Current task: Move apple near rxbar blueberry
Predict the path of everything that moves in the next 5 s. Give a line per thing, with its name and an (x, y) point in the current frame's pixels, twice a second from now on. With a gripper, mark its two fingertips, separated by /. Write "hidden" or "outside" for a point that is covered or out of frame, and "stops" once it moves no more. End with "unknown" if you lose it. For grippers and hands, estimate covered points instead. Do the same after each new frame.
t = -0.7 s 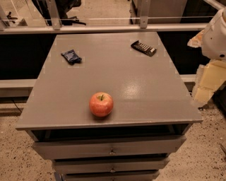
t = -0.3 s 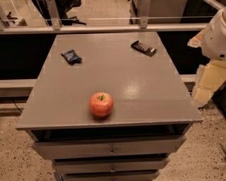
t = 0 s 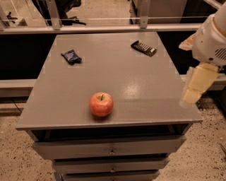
red apple: (101, 105) (101, 105) (101, 105) (101, 105) (101, 105) (101, 105) (108, 93) (114, 81) (111, 79) (98, 66) (83, 53)
robot gripper: (184, 105)/(180, 47) (150, 111)/(152, 58) (124, 116)/(130, 68) (105, 120)/(114, 75) (94, 121)/(105, 82) (91, 116)/(97, 92) (98, 103)/(104, 81) (104, 91)/(110, 70) (101, 89)/(107, 68) (90, 75)/(95, 56) (76, 60)/(80, 43)

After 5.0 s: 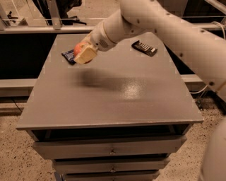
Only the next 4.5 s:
red apple: (83, 53) (86, 48) (91, 45) (91, 47) (89, 50) (88, 52) stops
robot gripper: (76, 60)/(80, 43) (79, 55)/(83, 39) (84, 51)/(89, 36) (84, 53)/(88, 39) (82, 56)/(87, 41) (81, 59)/(86, 43) (82, 63)/(89, 42) (87, 63)/(98, 38) (97, 64)/(109, 35) (104, 65)/(117, 33)

